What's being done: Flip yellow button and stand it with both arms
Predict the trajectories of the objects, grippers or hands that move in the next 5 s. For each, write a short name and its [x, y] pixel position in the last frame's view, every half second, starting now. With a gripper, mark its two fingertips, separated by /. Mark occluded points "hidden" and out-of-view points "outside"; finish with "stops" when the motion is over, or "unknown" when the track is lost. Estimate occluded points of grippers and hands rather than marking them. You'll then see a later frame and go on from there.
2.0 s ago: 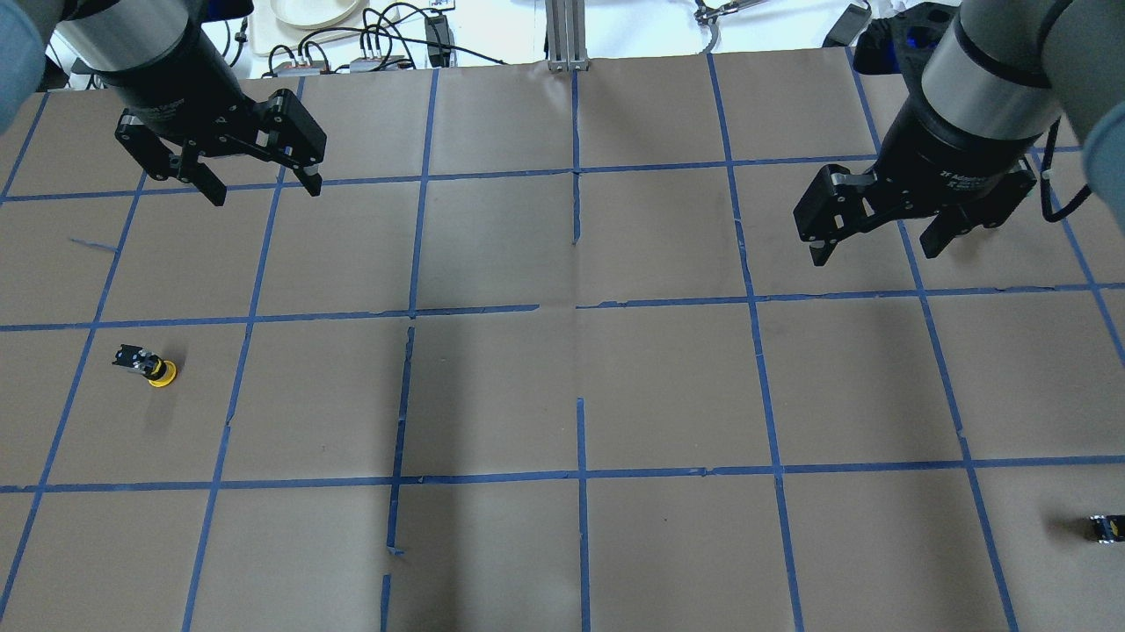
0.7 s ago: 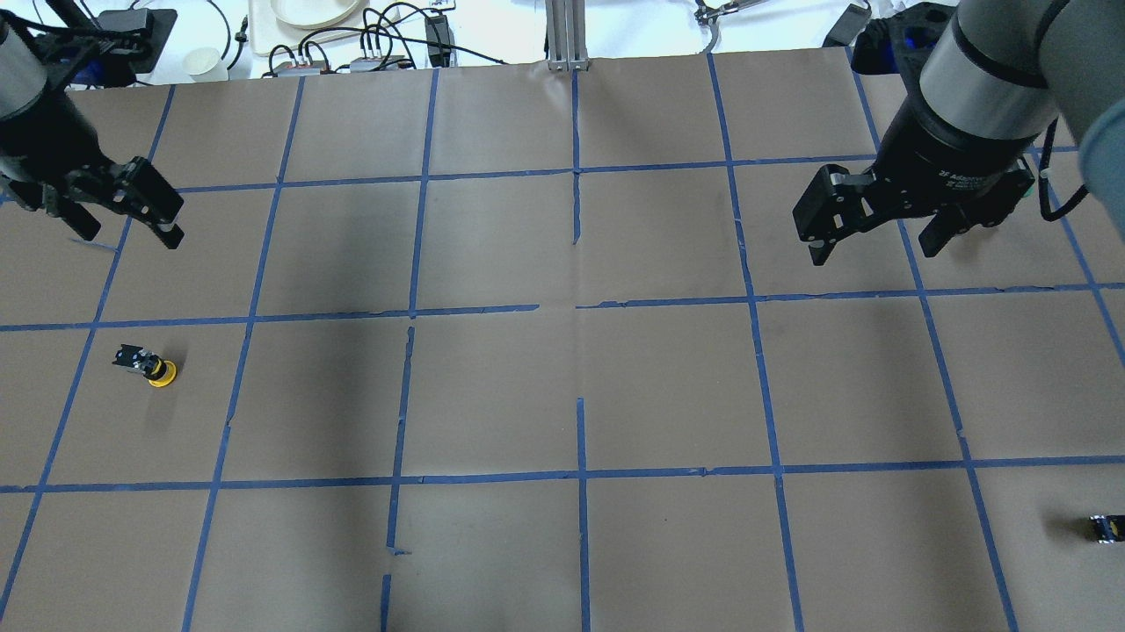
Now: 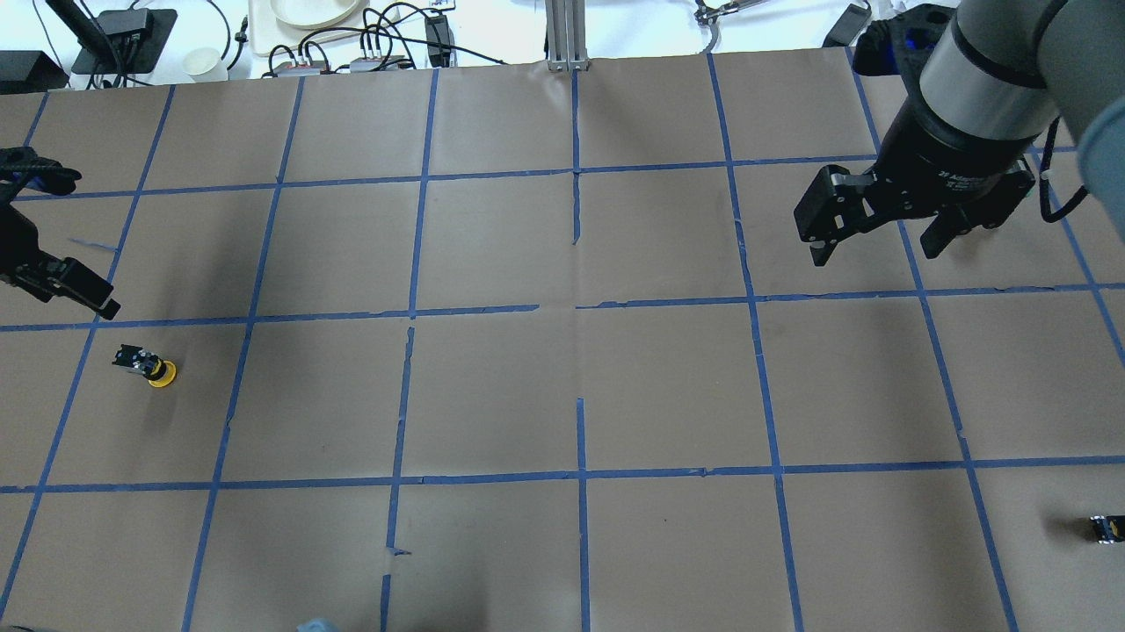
yellow push button: [146, 365] [146, 365] [146, 365] [146, 364] [149, 357] [178, 324] [213, 290] [360, 230] [451, 186] [520, 152] [529, 148]
robot's left gripper: [52, 294]/[113, 309] [84, 336]/[139, 350] [103, 347]/[157, 362] [111, 350]/[156, 362] [124, 345]/[148, 351] [123, 317]/[147, 321] [219, 263]/[240, 260] [338, 227]/[352, 212] [443, 182]/[450, 153] [501, 162]/[504, 126] [519, 163]/[522, 126]
robot's right gripper: [818, 256]/[920, 250] [818, 257]/[919, 252] [817, 258]/[918, 253] [820, 260]/[922, 259] [818, 256]/[920, 264] [782, 229]/[875, 271] [727, 199]/[798, 271] [710, 151]/[758, 241] [675, 110]/[712, 211] [631, 81]/[663, 193] [585, 93]/[620, 207]

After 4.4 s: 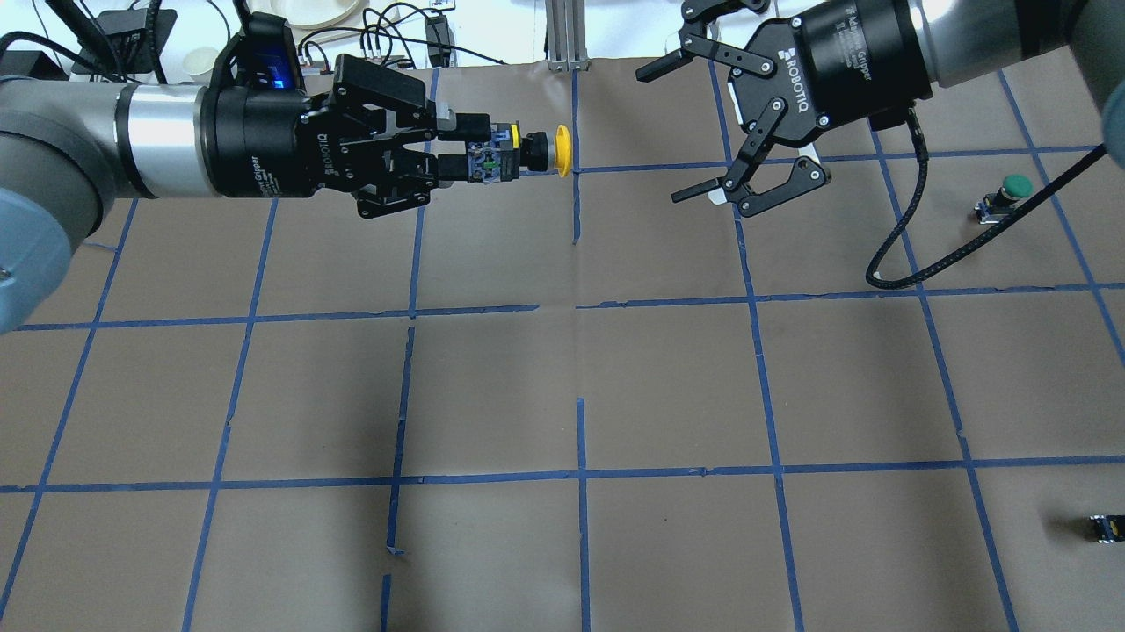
yellow push button: [519, 153] [527, 149] [535, 145] [544, 141] [545, 142] [541, 142] [595, 148] [685, 158] [775, 181] [863, 228] [952, 275]
robot's left gripper: [491, 163]/[495, 128] [518, 163]/[521, 126] [520, 163]/[523, 127] [520, 155]/[522, 118] [521, 152]/[522, 114] [519, 153]/[521, 113] [502, 172]/[504, 87] [466, 216]/[493, 144] [387, 252]/[444, 211] [285, 232]/[361, 217] [267, 213]/[353, 211]
robot's right gripper: [642, 82]/[674, 193] [589, 91]/[624, 205] [580, 96]/[613, 205] [572, 109]/[596, 189] [572, 116]/[591, 184] [570, 124]/[584, 173] [573, 114]/[586, 164] [693, 90]/[702, 137] [789, 165]/[810, 200] [897, 227]/[928, 250] [995, 270]/[1031, 289]

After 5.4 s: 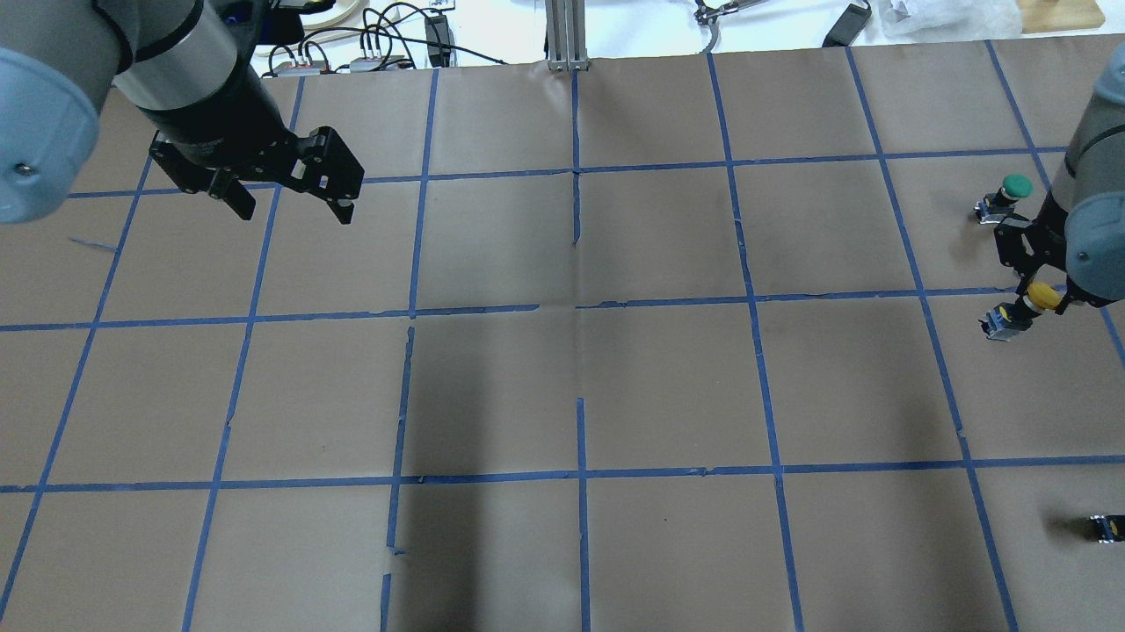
yellow push button: [1019, 311] [1044, 320] [1053, 324] [1055, 332] [1057, 339] [1058, 342] [1053, 344] stops
robot's left gripper: [257, 214]/[347, 217] [208, 226]/[300, 224] [186, 208]/[278, 202] [204, 203]/[297, 202] [209, 211]/[301, 208] [213, 212]/[304, 208] [211, 211]/[302, 207] [209, 209]/[300, 205] [204, 209]/[295, 204] stops
robot's right gripper: [1023, 290]/[1058, 306] [1048, 299]/[1081, 314] [1062, 302]/[1094, 318] [1060, 310]/[1092, 325] [1061, 318]/[1094, 332] [1064, 318]/[1097, 331] [1052, 310]/[1111, 333] [1036, 297]/[1119, 323] [1028, 258]/[1120, 281] [931, 232]/[1026, 250] [830, 279]/[933, 286]

